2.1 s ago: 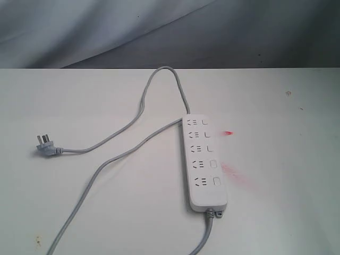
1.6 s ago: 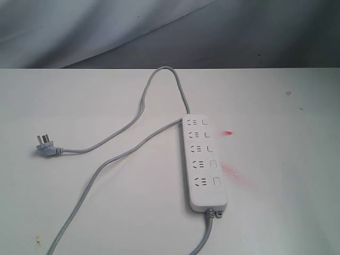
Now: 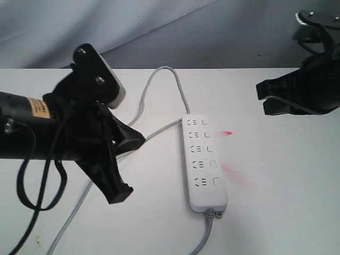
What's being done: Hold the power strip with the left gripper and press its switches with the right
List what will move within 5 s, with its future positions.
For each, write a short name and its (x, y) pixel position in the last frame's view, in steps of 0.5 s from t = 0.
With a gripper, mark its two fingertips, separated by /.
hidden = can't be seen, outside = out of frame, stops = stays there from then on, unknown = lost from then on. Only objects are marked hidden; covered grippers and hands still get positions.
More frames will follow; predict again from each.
robot's left gripper: (166, 161)/(166, 161) (197, 202)/(197, 202) (209, 199)/(209, 199) (220, 214)/(220, 214) (222, 211)/(222, 211) (221, 211)/(221, 211) (221, 211)/(221, 211) (221, 211)/(221, 211) (221, 211)/(221, 211) (214, 225)/(214, 225) (237, 191)/(237, 191)
robot's right gripper: (267, 109)/(267, 109) (262, 116)/(262, 116) (258, 124)/(258, 124) (243, 103)/(243, 103) (228, 110)/(228, 110) (212, 114)/(212, 114) (205, 117)/(205, 117) (205, 116)/(205, 116) (204, 120)/(204, 120) (201, 114)/(201, 114) (201, 106)/(201, 106)

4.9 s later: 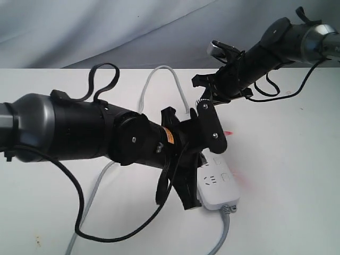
white power strip: (206, 160) (206, 160) (206, 160) (206, 160) (206, 160) (204, 161) (191, 161) (188, 161) stops
robot's left gripper: (231, 189)/(231, 189) (249, 232)/(249, 232) (249, 231)/(249, 231) (194, 131)/(194, 131) (182, 145)/(182, 145) (181, 150)/(181, 150) (179, 153)/(179, 153) (213, 214)/(213, 214) (220, 202)/(220, 202) (205, 203)/(205, 203) (206, 202)/(206, 202)
robot's right gripper: (201, 106)/(201, 106) (201, 107)/(201, 107) (221, 121)/(221, 121) (245, 149)/(245, 149) (233, 176)/(233, 176) (235, 180)/(235, 180) (201, 192)/(201, 192) (237, 121)/(237, 121) (225, 110)/(225, 110) (215, 112)/(215, 112) (210, 124)/(210, 124)

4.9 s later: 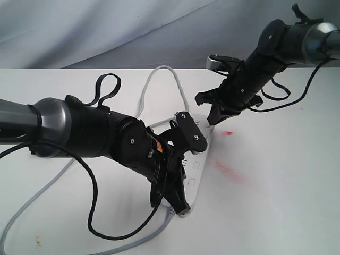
robot's right gripper: (211, 122)/(211, 122) (208, 121)/(208, 121) (204, 121)/(204, 121) (209, 124)/(209, 124) (203, 117)/(203, 117) (205, 116)/(205, 116) (202, 124)/(202, 124) (203, 120)/(203, 120) (204, 123)/(204, 123) (204, 131)/(204, 131) (204, 132)/(204, 132)

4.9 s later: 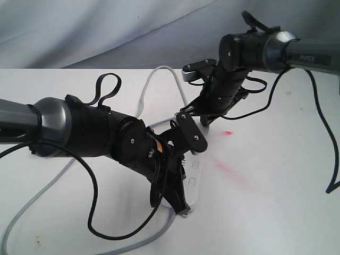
robot's right gripper: (205, 132)/(205, 132) (206, 131)/(206, 131) (203, 134)/(203, 134) (203, 131)/(203, 131) (202, 128)/(202, 128) (200, 111)/(200, 111) (202, 123)/(202, 123) (207, 125)/(207, 125) (205, 118)/(205, 118) (202, 124)/(202, 124) (204, 121)/(204, 121)

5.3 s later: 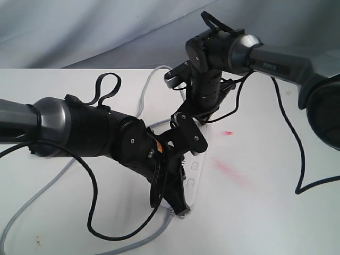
robot's right gripper: (201, 123)/(201, 123) (201, 131)/(201, 131) (200, 134)/(200, 134) (198, 135)/(198, 135) (196, 135)/(196, 135) (197, 133)/(197, 133) (199, 115)/(199, 115) (203, 128)/(203, 128) (198, 132)/(198, 132) (197, 131)/(197, 131) (196, 134)/(196, 134)

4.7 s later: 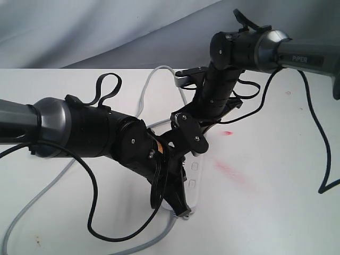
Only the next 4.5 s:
robot's right gripper: (197, 134)/(197, 134) (196, 137)/(196, 137) (196, 143)/(196, 143) (199, 138)/(199, 138) (198, 134)/(198, 134) (200, 128)/(200, 128) (195, 143)/(195, 143) (195, 147)/(195, 147) (194, 151)/(194, 151) (189, 155)/(189, 155)

